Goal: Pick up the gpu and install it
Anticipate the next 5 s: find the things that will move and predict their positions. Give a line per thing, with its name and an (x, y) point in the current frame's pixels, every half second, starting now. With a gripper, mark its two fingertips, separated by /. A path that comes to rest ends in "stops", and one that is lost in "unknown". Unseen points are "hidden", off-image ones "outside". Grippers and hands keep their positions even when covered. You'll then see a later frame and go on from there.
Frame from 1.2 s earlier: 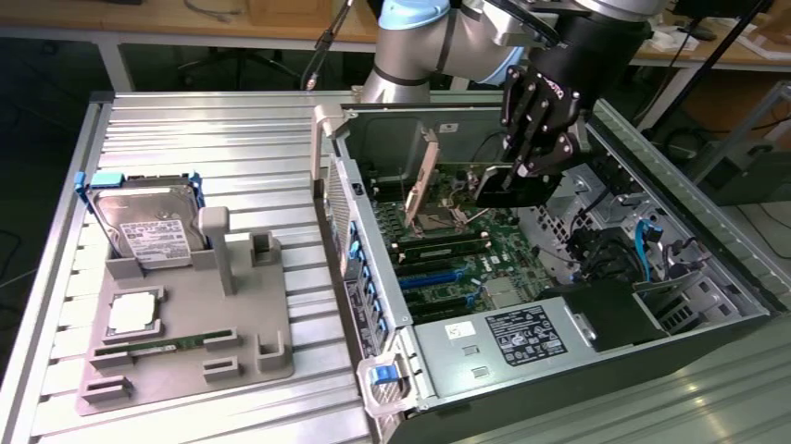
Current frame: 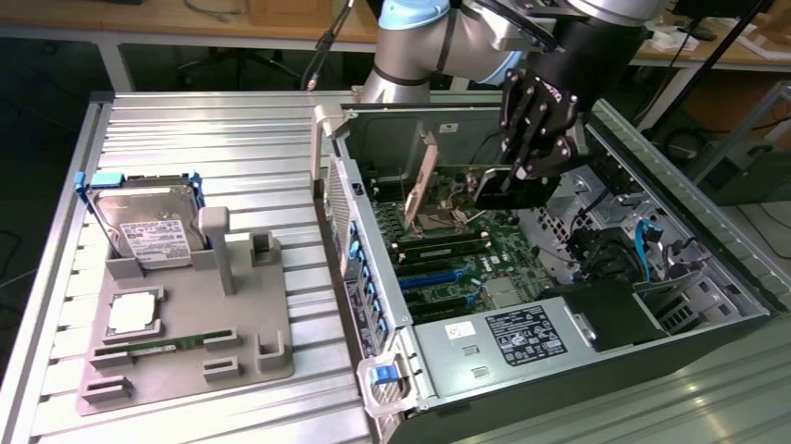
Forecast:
graphics card with black fan: (483, 186) (482, 188) (482, 190) (481, 191) (480, 193) (479, 194) (478, 196) (477, 198) (476, 200) stops
gripper: (504, 174)/(510, 186) (503, 176)/(509, 187) (502, 177)/(509, 189) (502, 178)/(508, 190) (501, 179)/(507, 191) (500, 181)/(507, 192) (499, 183)/(505, 195) (498, 185)/(504, 196) (497, 187)/(504, 198) (496, 190)/(502, 201) (494, 193)/(500, 204)

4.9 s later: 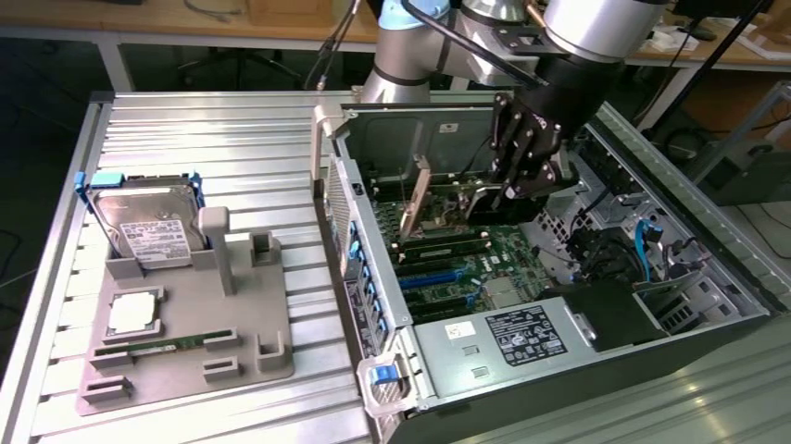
graphics card with black fan: (473, 203) (473, 206) (471, 208) (470, 210) (469, 211) (468, 213) (467, 214) stops
gripper: (494, 192)/(500, 204) (492, 194)/(498, 206) (491, 196)/(497, 207) (489, 197)/(495, 209) (488, 199)/(494, 211) (487, 201)/(493, 212) (487, 202)/(492, 214) stops

